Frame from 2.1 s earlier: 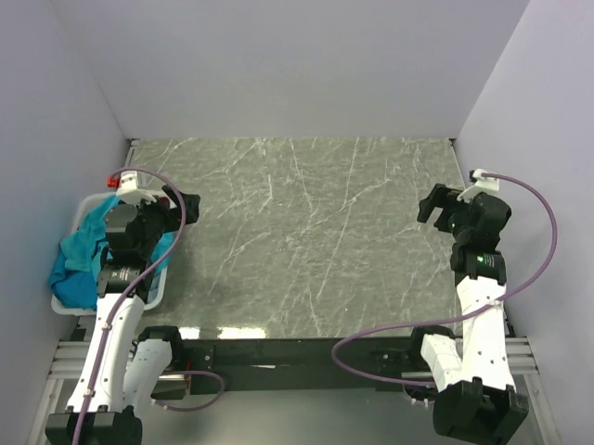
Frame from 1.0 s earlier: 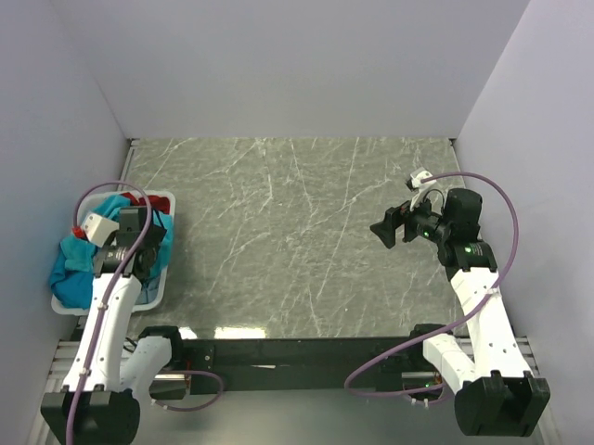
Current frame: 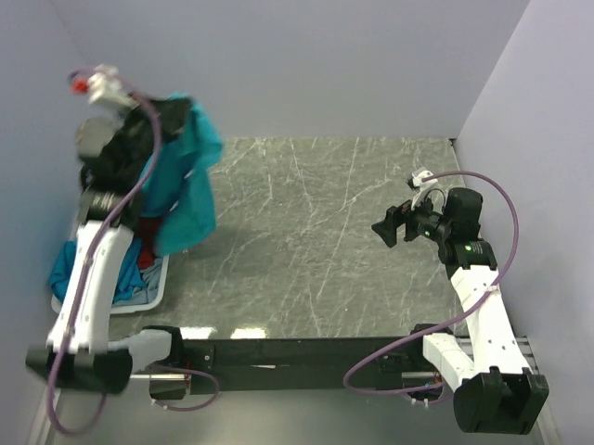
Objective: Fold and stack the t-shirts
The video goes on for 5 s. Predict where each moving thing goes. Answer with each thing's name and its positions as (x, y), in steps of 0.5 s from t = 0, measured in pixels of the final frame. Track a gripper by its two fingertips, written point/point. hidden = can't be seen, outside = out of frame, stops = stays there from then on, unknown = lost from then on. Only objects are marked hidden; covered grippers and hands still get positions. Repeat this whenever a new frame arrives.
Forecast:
teal t-shirt: (178, 178) (267, 187) (335, 211) (307, 229) (303, 231) (303, 231) (303, 231) (302, 231) (301, 231) (329, 233) (371, 253)
robot's left gripper: (190, 100)/(190, 100) (313, 95)/(313, 95) (306, 144)/(306, 144) (242, 193)/(268, 195) (230, 223)/(256, 239) (263, 247)/(276, 272) (270, 252)/(281, 276) (280, 243)/(289, 260) (283, 251)/(283, 251) (298, 223)/(298, 223) (309, 201)/(309, 201)
robot's right gripper: (373, 225)/(396, 210) (375, 224)/(398, 210) (376, 224)/(400, 209) (366, 245)/(383, 224) (352, 274)/(359, 250) (354, 275)/(360, 251) (350, 271)/(353, 248) (348, 265)/(355, 246) (352, 251)/(352, 251) (371, 207)/(371, 207) (447, 171)/(447, 171)

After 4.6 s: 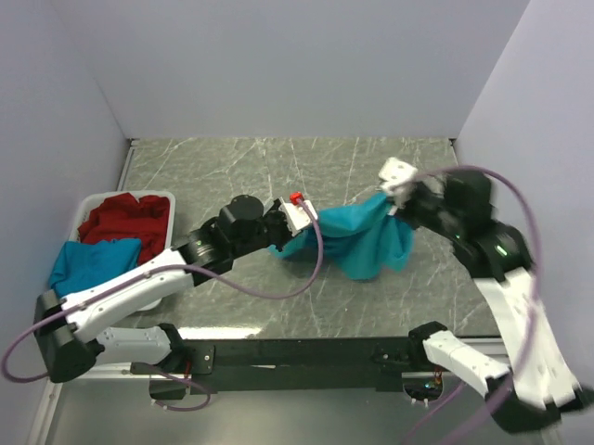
teal t-shirt: (345, 235) (365, 255) (303, 257) (290, 257) stops
robot's left gripper: (308, 220)/(308, 220) (296, 200)/(296, 200) (211, 204)/(236, 198) (224, 213)/(246, 211) (221, 223)/(243, 225) (214, 219)/(237, 221) (214, 218)/(237, 220) (218, 214)/(240, 217) (255, 178)/(273, 181) (274, 183)/(290, 186) (289, 190)/(289, 190)
robot's right gripper: (388, 196)/(388, 196) (421, 166)/(421, 166) (326, 192)/(342, 180) (340, 239)/(354, 230) (325, 205)/(335, 198) (314, 205)/(322, 201) (325, 208)/(325, 208) (374, 321)/(373, 313) (363, 237)/(371, 231) (357, 242)/(368, 240) (355, 246)/(355, 246)

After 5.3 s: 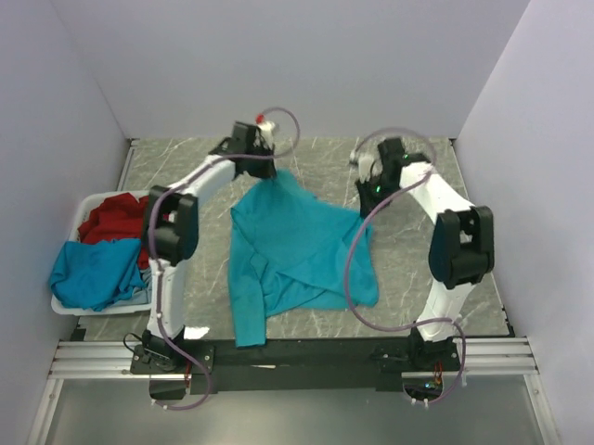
teal t-shirt: (295, 252) (326, 210) (345, 217) (323, 223) (329, 149) (328, 211) (323, 249) (325, 256) stops
robot's left gripper: (276, 175)/(276, 175) (238, 99)/(238, 99) (240, 132)/(240, 132) (265, 123)/(265, 123) (240, 107)/(240, 107) (240, 105)/(240, 105) (245, 139)/(267, 139) (235, 157)/(259, 161) (235, 217)/(257, 220) stops
robot's right gripper: (362, 217)/(362, 217) (399, 152)/(399, 152) (412, 187)/(412, 187) (394, 152)/(394, 152) (422, 146)/(422, 146) (427, 137)/(427, 137) (368, 163)/(386, 153) (373, 211)/(387, 199) (378, 230)/(391, 225) (387, 236)/(395, 234) (396, 233)/(396, 233)

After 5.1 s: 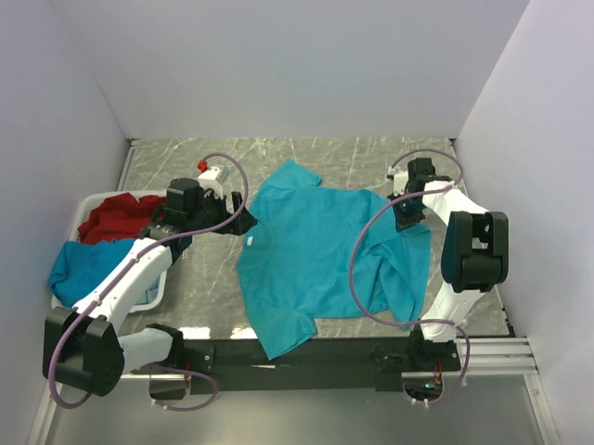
teal t-shirt: (326, 256) (328, 255) (340, 245) (348, 241) (351, 241) (350, 241) (349, 241) (344, 244) stops
robot's left gripper: (234, 217)/(256, 221) (234, 217)/(256, 221) (234, 218)/(256, 222) (240, 207)/(263, 208) (274, 147)/(286, 146) (285, 163)/(296, 162) (277, 169)/(287, 170) (252, 187)/(263, 186) (253, 159)/(267, 157) (265, 166)/(276, 164) (270, 166)/(273, 165)
robot's right gripper: (398, 230)/(398, 230) (400, 226)/(400, 226) (432, 171)/(432, 171) (427, 176)/(427, 176) (428, 167)/(428, 167) (423, 173)/(423, 173) (423, 174)/(423, 174) (420, 176)/(420, 176) (413, 166)/(413, 166) (411, 176)/(411, 176) (410, 175)/(410, 175)

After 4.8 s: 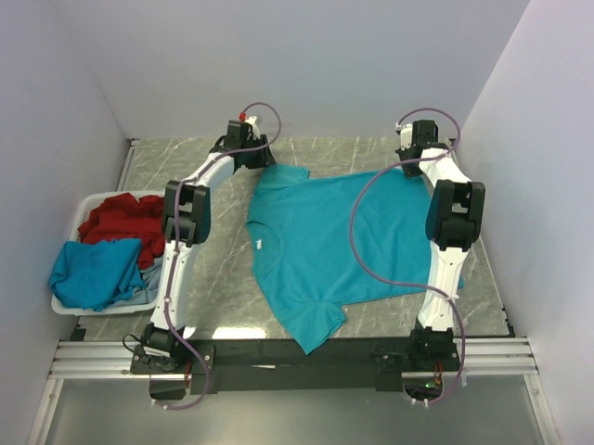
teal t-shirt: (344, 243) (344, 243) (328, 226) (336, 181) (345, 245) (311, 275) (310, 261) (311, 250) (312, 241) (313, 245) (314, 249)
robot's left gripper: (268, 166)/(276, 165) (272, 166)/(272, 166) (233, 122)/(233, 122) (117, 67)/(117, 67) (124, 88)/(124, 88) (231, 152)/(231, 152) (249, 166)/(249, 166) (239, 157)/(239, 157) (238, 156)/(238, 156) (235, 169)/(235, 169) (236, 181)/(236, 181)
robot's right gripper: (410, 176)/(410, 176) (409, 179)/(409, 179) (414, 151)/(414, 151) (590, 89)/(590, 89) (591, 119)/(591, 119) (414, 175)/(414, 175) (384, 173)/(384, 173) (388, 162)/(388, 162) (393, 170)/(393, 170) (401, 176)/(401, 176) (401, 183)/(401, 183)

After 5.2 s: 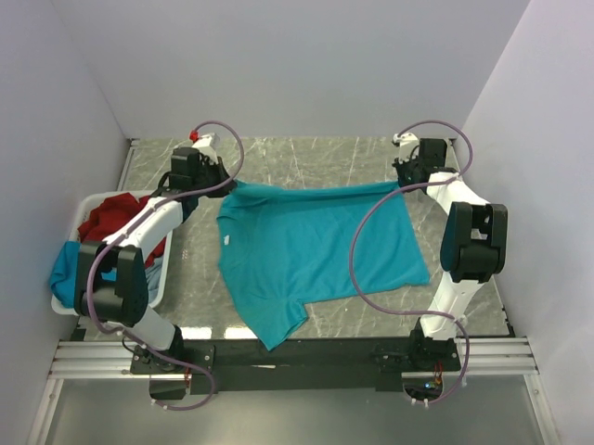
teal t-shirt: (314, 249) (315, 253) (317, 254) (318, 255) (318, 256) (318, 256) (318, 255) (313, 250) (301, 240) stops
robot's left gripper: (236, 184)/(236, 184) (244, 195)/(244, 195) (245, 205)/(245, 205) (250, 222)/(250, 222) (255, 234)/(255, 234) (231, 229)/(258, 228) (237, 221)/(245, 218) (235, 208)/(244, 204) (232, 186)/(245, 181) (244, 190)/(251, 189) (256, 206)/(262, 205)
robot's right gripper: (400, 184)/(400, 184) (398, 189)/(398, 189) (400, 198)/(400, 198) (407, 201)/(416, 198) (405, 201)/(413, 198) (404, 195)/(413, 192) (389, 193)/(390, 193) (390, 186)/(390, 186) (383, 177)/(384, 176) (386, 157)/(388, 156) (386, 172)/(388, 172)

